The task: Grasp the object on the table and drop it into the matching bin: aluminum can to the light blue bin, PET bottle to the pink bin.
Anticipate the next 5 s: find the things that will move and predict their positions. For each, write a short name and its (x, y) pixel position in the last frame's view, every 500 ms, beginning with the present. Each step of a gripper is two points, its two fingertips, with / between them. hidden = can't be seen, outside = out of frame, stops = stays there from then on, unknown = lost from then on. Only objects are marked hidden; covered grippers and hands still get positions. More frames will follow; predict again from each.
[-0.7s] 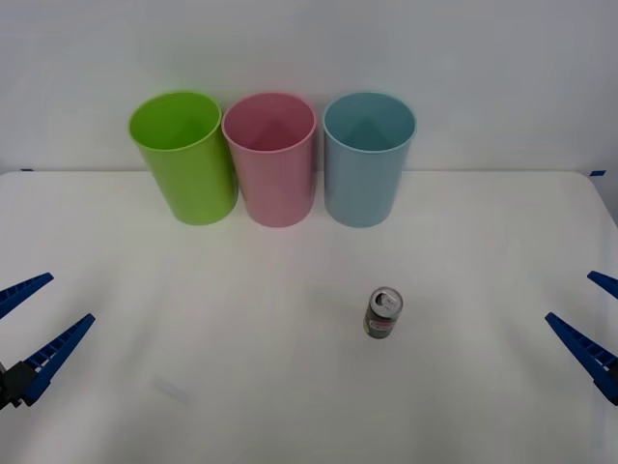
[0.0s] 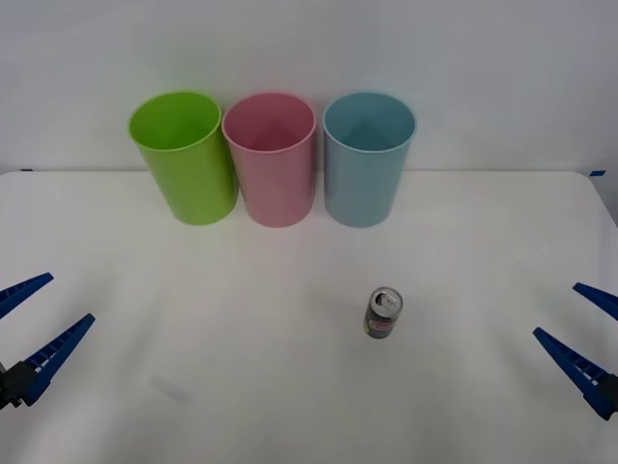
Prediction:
black aluminum soda can: (382, 312) (382, 312) (382, 312) (382, 312) (382, 312) (382, 312) (382, 312) (382, 312) (380, 308) (386, 297) (410, 271)
robot's right gripper: (539, 330)/(575, 290) (509, 356)/(544, 312) (460, 366)/(492, 320) (421, 351)/(457, 307) (388, 346)/(425, 305) (365, 336)/(404, 296) (346, 322)/(384, 285) (343, 320)/(381, 284) (357, 307)/(370, 294) (365, 296)/(368, 294) (386, 267)/(389, 265)

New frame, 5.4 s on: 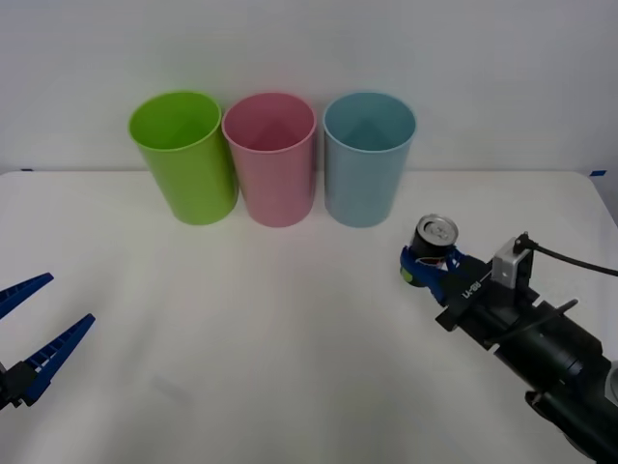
black aluminum soda can: (429, 250) (449, 204) (445, 142) (424, 100) (396, 74) (381, 67) (379, 66) hidden hidden hidden hidden
robot's right gripper: (407, 241)/(411, 239) (428, 198)/(432, 196) (426, 133)/(430, 131) (398, 88)/(402, 87) (378, 67)/(382, 66) (366, 60)/(370, 60) (360, 61)/(376, 59) (346, 66)/(399, 57) (364, 94)/(416, 79) (391, 155)/(441, 129) (432, 238)/(475, 197)

